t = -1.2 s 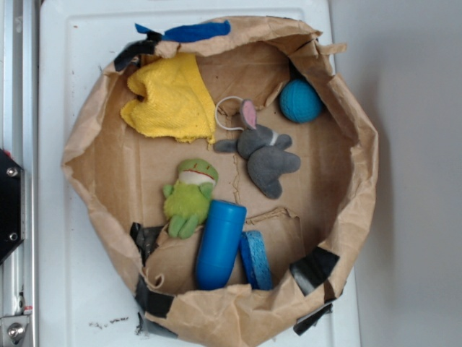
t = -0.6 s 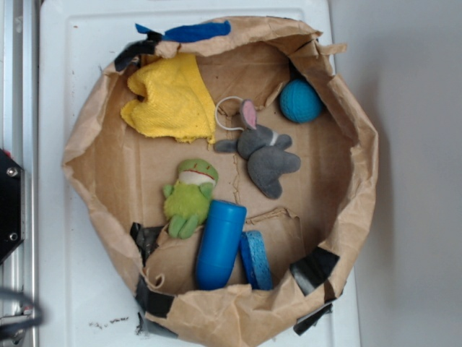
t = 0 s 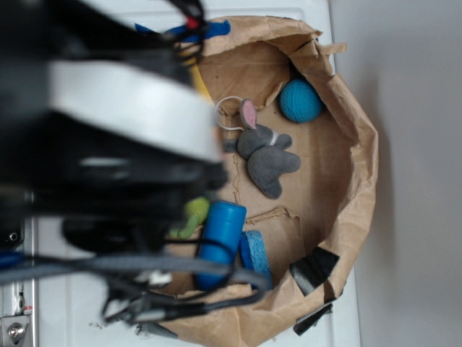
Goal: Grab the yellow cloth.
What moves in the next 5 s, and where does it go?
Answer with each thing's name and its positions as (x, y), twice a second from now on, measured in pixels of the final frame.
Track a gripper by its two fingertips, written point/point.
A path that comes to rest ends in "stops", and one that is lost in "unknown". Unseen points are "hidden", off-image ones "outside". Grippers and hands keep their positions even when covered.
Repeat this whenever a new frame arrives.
yellow cloth: (171, 100) (171, 100) (171, 100) (171, 100) hidden hidden hidden (171, 100) (171, 100) (169, 104) (168, 111)
robot's right gripper: (154, 154)/(155, 262) (269, 147)/(224, 230) (282, 135)/(213, 197) (283, 135)/(213, 197) (247, 140)/(190, 190) (223, 139)/(173, 181) (211, 106)/(161, 147) (205, 94)/(154, 135) (190, 104)/(149, 139) (176, 118)/(155, 136) (169, 112)/(153, 132)

